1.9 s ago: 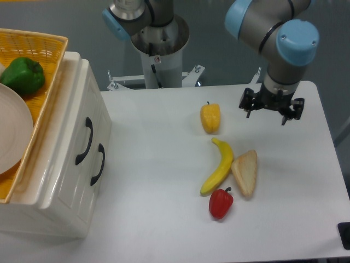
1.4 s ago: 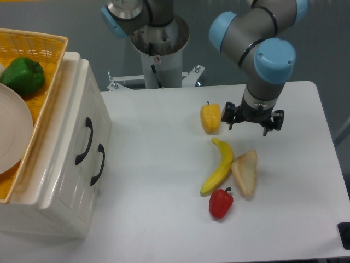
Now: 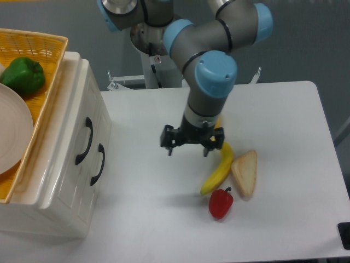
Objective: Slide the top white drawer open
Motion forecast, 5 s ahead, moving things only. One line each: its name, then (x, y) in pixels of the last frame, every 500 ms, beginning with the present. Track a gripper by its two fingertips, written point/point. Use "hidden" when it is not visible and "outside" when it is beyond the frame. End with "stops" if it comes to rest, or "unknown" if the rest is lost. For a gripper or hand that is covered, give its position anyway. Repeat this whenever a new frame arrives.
gripper: (203, 154)/(171, 153) (171, 150)/(138, 147) (160, 140)/(128, 138) (150, 140)/(117, 137) (131, 142)/(97, 136) (128, 143)/(94, 137) (126, 144)/(93, 138) (122, 143)/(89, 137) (122, 143)/(89, 137) (120, 145)/(88, 139) (119, 146)/(87, 139)

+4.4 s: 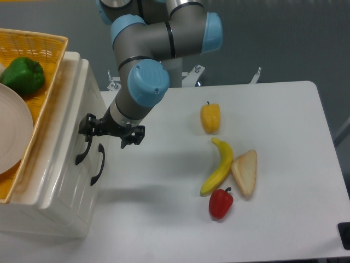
top white drawer: (32, 140) (32, 140) (32, 140) (32, 140) (32, 140) (32, 140) (36, 140) (44, 141) (53, 141) (61, 142) (67, 142)
gripper: (121, 145)/(88, 139) (119, 146)/(87, 139) (120, 148)/(87, 142) (119, 150)/(87, 143) (119, 149)/(86, 141) (119, 149)/(87, 141) (126, 149)/(94, 141) (132, 149)/(100, 143) (143, 149)/(111, 144) (149, 149)/(118, 144) (154, 149)/(122, 144)

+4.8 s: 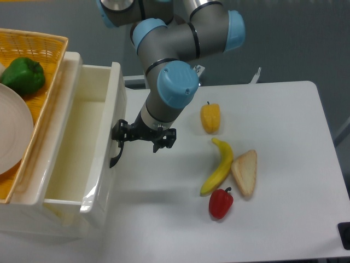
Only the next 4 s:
top white drawer: (65, 142) (70, 142) (74, 142) (79, 142) (85, 142) (92, 141) (96, 141) (99, 141) (101, 141)
gripper: (154, 149)/(122, 144) (156, 149)/(124, 144) (163, 148)/(131, 145) (163, 147)/(132, 144) (173, 146)/(141, 143) (179, 145)/(147, 142) (185, 144)/(153, 142) (189, 144)/(157, 142) (186, 142)/(155, 139)

